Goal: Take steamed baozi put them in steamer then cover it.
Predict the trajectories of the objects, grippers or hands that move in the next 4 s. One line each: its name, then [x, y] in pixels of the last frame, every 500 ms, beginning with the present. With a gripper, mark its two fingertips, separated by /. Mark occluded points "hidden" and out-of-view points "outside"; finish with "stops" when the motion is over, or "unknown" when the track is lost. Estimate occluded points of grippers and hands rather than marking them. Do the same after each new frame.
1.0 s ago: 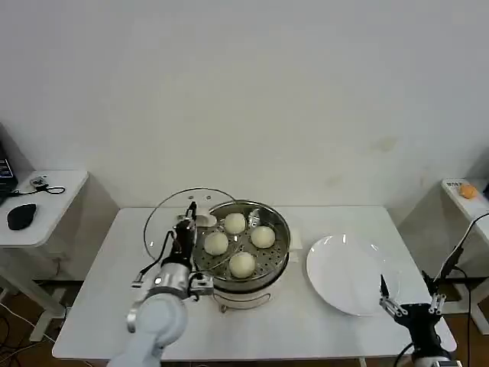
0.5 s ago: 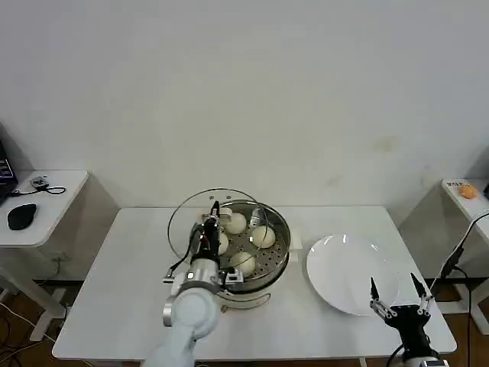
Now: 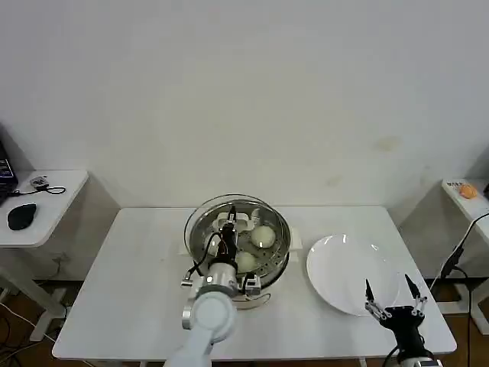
robot's left gripper: [238, 210]/[238, 210] [243, 214]/[243, 214] [247, 216]/[247, 216] [249, 216]/[249, 216] [249, 208]/[250, 227] [245, 211]/[247, 230] [228, 214]/[235, 234] [162, 238]/[189, 252] [117, 268]/[150, 270]
robot's right gripper: [371, 276]/[404, 272] [366, 278]/[399, 274] [365, 278]/[397, 274] [363, 279]/[396, 275] [361, 279]/[393, 275] [359, 280]/[391, 275] [357, 283]/[389, 278] [350, 291]/[381, 285] [342, 301]/[372, 295]

